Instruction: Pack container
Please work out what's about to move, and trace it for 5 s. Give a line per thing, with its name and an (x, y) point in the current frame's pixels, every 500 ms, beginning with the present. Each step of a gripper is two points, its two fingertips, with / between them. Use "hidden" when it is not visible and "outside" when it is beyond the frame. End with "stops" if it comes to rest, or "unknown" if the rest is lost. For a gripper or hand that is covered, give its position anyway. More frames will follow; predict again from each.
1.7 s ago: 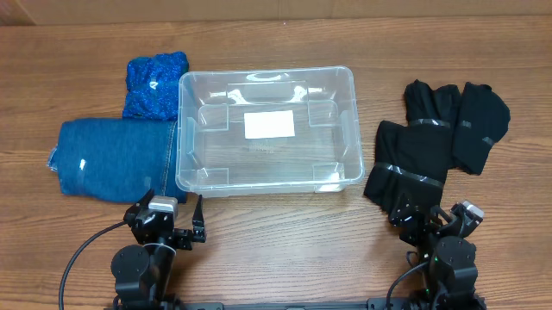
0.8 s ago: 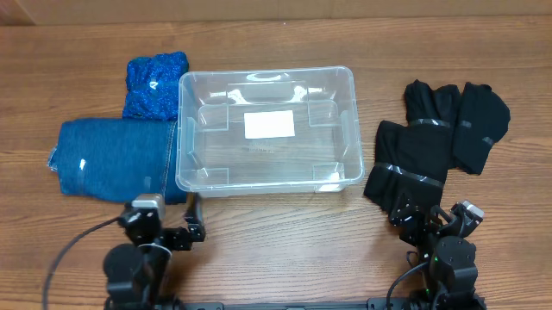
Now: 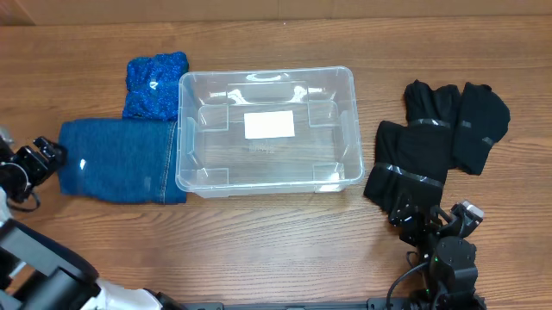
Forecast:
clear plastic bin: (270, 130) (275, 130) (280, 130) stops
folded blue jeans: (120, 160) (179, 143) (238, 126) (282, 123) (278, 144) stops
blue sequin bundle: (155, 86) (157, 89) (158, 91) (160, 93) (162, 92) (164, 95) (213, 95) (241, 116) (240, 135) stops
left gripper: (62, 150)/(63, 158) (127, 126)/(130, 136) (193, 103)/(197, 113) (245, 94)/(250, 103) (205, 105)/(211, 112) (153, 94)/(159, 102) (206, 79)/(209, 89) (233, 90)/(235, 103) (238, 115)/(242, 124) (240, 133)/(244, 142) (216, 144)/(222, 161)

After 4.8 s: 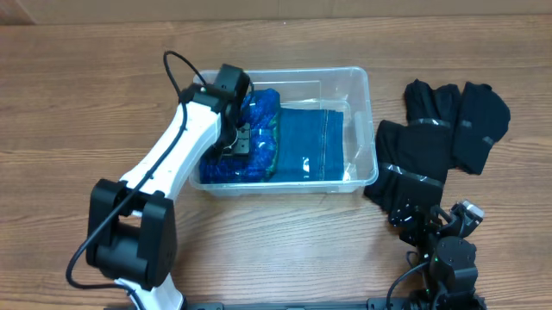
large black cloth bundle: (409, 168) (408, 170) (408, 172) (377, 139) (346, 106) (311, 128) (304, 135) stops
small rounded black cloth bundle: (480, 127) (480, 127) (480, 127) (480, 127) (480, 127) (480, 127) (478, 127) (469, 129) (361, 114) (327, 114) (335, 119)
left gripper: (235, 145)/(238, 155) (189, 144)/(198, 170) (143, 143)/(157, 185) (145, 139)/(159, 183) (147, 135)/(160, 181) stops
right gripper: (403, 195)/(438, 208) (400, 183)/(426, 186) (397, 171)/(414, 164) (378, 151)/(388, 142) (359, 131)/(362, 121) (358, 126)/(353, 105) (486, 139)/(482, 117) (483, 145)/(487, 131) (377, 117)/(380, 105) (343, 114)/(344, 99) (328, 128)/(330, 117)

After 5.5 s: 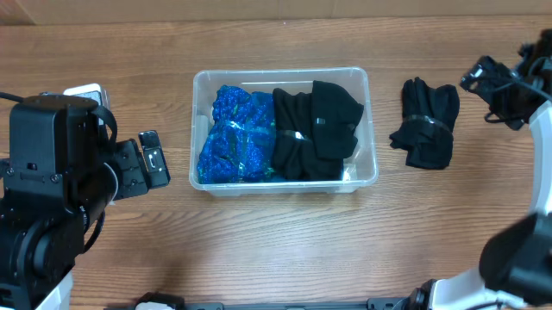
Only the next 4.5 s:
ruffled black cloth bundle: (427, 123) (426, 124) (359, 86) (280, 134) stops
left gripper: (147, 134)/(160, 181) (147, 134)/(160, 181) (147, 134)/(160, 181) (147, 134)/(160, 181) (147, 134)/(160, 181) (147, 134)/(160, 181) (147, 134)/(160, 181) (147, 134)/(160, 181) (53, 146)/(126, 145) (145, 201)/(193, 198)
right gripper: (463, 84)/(483, 59) (445, 122)/(443, 112) (381, 98)/(383, 88) (282, 129)/(281, 117) (304, 139)/(301, 120) (415, 165)/(425, 122) (411, 186)/(455, 198) (403, 184)/(444, 197) stops

